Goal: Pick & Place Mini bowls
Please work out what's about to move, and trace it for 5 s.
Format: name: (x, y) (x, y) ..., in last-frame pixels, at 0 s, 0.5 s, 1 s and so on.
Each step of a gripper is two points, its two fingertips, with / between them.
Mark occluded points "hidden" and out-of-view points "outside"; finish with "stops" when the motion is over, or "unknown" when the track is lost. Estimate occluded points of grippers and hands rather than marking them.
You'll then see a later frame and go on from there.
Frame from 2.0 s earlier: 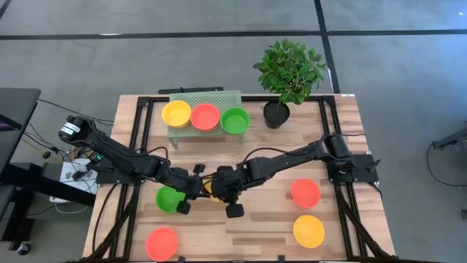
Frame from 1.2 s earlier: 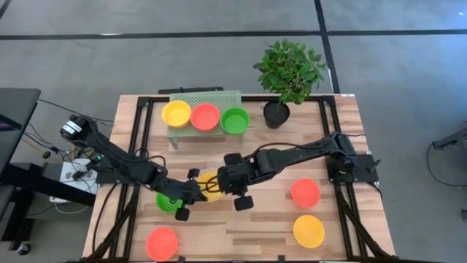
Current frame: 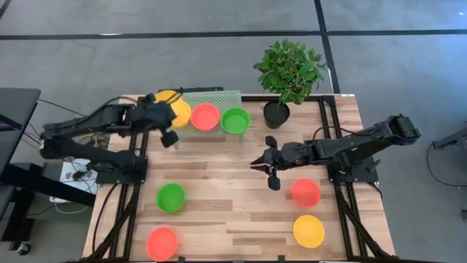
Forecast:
yellow mini bowl: (168, 105) (175, 110) stops
green mini bowl: (171, 198) (171, 198) (171, 198) (171, 198) (171, 198) (171, 198) (171, 198) (172, 195) (180, 189) (192, 180) (193, 177)
robot's left gripper: (176, 116)/(176, 116) (182, 117)/(182, 117) (185, 118)/(186, 120) (187, 121)/(189, 126) (187, 169)/(187, 174) (173, 178)/(174, 183) (171, 178)/(172, 183) (166, 179)/(168, 183) (181, 180)/(181, 180) (186, 172)/(187, 172) (187, 168)/(187, 168)
robot's right gripper: (250, 168)/(250, 165) (249, 167)/(249, 164) (249, 166)/(249, 163) (249, 166)/(249, 164) (249, 166)/(249, 163) (248, 166)/(248, 163) (248, 166)/(248, 163) (248, 166)/(248, 163) (238, 170)/(238, 167) (215, 192)/(213, 187) (202, 196)/(198, 188)

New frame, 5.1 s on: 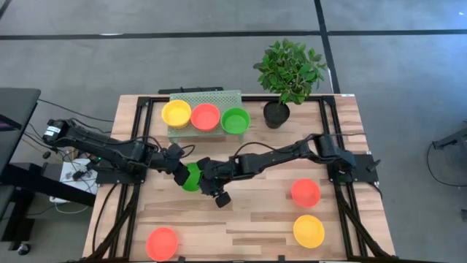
green mini bowl: (193, 177) (195, 175) (208, 179) (222, 166) (234, 126) (235, 117) stops
robot's left gripper: (186, 168)/(187, 168) (188, 168)/(189, 168) (191, 167)/(194, 169) (191, 166)/(194, 169) (192, 168)/(194, 171) (192, 168)/(194, 171) (192, 167)/(194, 170) (192, 167)/(194, 170) (194, 194)/(193, 198) (175, 219)/(173, 224) (168, 231)/(166, 236)
robot's right gripper: (201, 194)/(198, 186) (204, 184)/(202, 182) (208, 187)/(208, 187) (221, 184)/(221, 184) (232, 137)/(232, 137) (231, 130)/(231, 130) (230, 131)/(230, 128) (229, 135)/(230, 130) (230, 155)/(230, 150) (228, 180)/(227, 175) (223, 184)/(222, 179)

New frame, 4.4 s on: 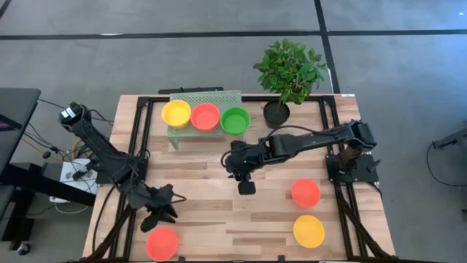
red mini bowl: (162, 244) (163, 243) (163, 243) (164, 242) (169, 235) (193, 197) (207, 138) (203, 109) (204, 112) (205, 115) (206, 117)
robot's left gripper: (177, 218)/(175, 222) (168, 229)/(167, 234) (168, 229)/(167, 234) (170, 222)/(169, 227) (170, 224)/(170, 224) (191, 186)/(191, 186) (200, 122)/(200, 122) (193, 106)/(193, 106) (193, 106)/(194, 106) (195, 109)/(196, 109) (194, 106)/(197, 108)
robot's right gripper: (228, 178)/(227, 172) (223, 184)/(222, 179) (220, 183)/(220, 178) (220, 183)/(220, 178) (225, 182)/(224, 177) (250, 181)/(249, 177) (253, 172)/(252, 167) stops

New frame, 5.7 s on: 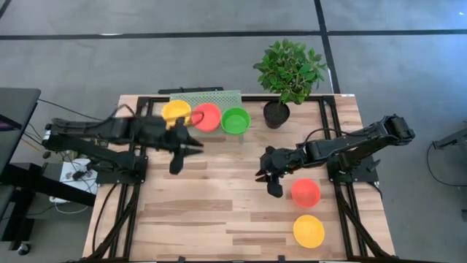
red mini bowl: (306, 193) (306, 193) (306, 193) (306, 193) (306, 191) (305, 184) (273, 172) (229, 150) (210, 116) (209, 110) (206, 115)
robot's left gripper: (203, 145)/(203, 150) (208, 172)/(207, 177) (209, 168)/(208, 173) (209, 168)/(208, 173) (209, 168)/(208, 173) (209, 168)/(209, 173) (207, 176)/(206, 181) (203, 165)/(203, 170) (196, 166)/(196, 171) stops
robot's right gripper: (255, 181)/(255, 176) (284, 192)/(286, 189) (292, 195)/(295, 193) (291, 193)/(295, 192) (290, 194)/(294, 193) (294, 190)/(294, 190) (266, 182)/(266, 182) (229, 169)/(229, 169) (209, 129)/(209, 129) (212, 123)/(212, 123) (210, 127)/(210, 123)

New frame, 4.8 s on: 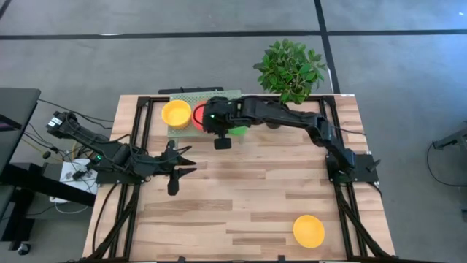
yellow mini bowl: (309, 232) (309, 232) (309, 232) (309, 232) (309, 232) (309, 232) (309, 232) (303, 226) (287, 212) (256, 189) (235, 187)
robot's left gripper: (196, 164)/(197, 169) (196, 164)/(197, 169) (196, 164)/(197, 169) (196, 164)/(197, 169) (197, 165)/(198, 169) (197, 165)/(198, 169) (197, 164)/(198, 169) (197, 165)/(198, 169) (197, 164)/(198, 169) (197, 179)/(196, 184) (212, 176)/(212, 180)
robot's right gripper: (211, 126)/(211, 124) (211, 130)/(211, 122) (231, 151)/(231, 141) (263, 199)/(262, 192) (282, 213)/(284, 207) (287, 225)/(292, 223) (287, 234)/(293, 233) (288, 233)/(293, 231) (280, 223)/(281, 223) (249, 198)/(249, 198) (233, 194)/(233, 194)

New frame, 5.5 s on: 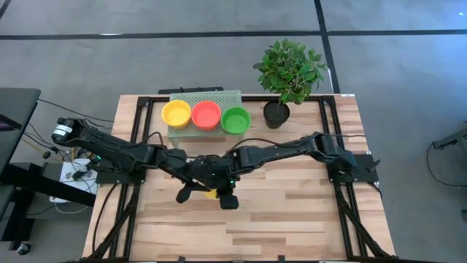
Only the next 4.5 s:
yellow mini bowl: (214, 184) (213, 184) (212, 185) (209, 178) (198, 152) (174, 113) (174, 108) (173, 111) (175, 113) (177, 114)
robot's left gripper: (211, 187)/(210, 191) (209, 189)/(207, 194) (207, 193)/(207, 193) (206, 198)/(206, 198) (201, 169)/(201, 169) (179, 127)/(180, 127) (183, 118)/(183, 118) (180, 118)/(180, 119) (183, 120)/(183, 121) (185, 123)/(187, 126)
robot's right gripper: (218, 197)/(217, 197) (218, 197)/(218, 197) (214, 194)/(214, 193) (232, 181)/(231, 177) (254, 178)/(252, 174) (252, 159)/(251, 154) (251, 151)/(250, 147) stops

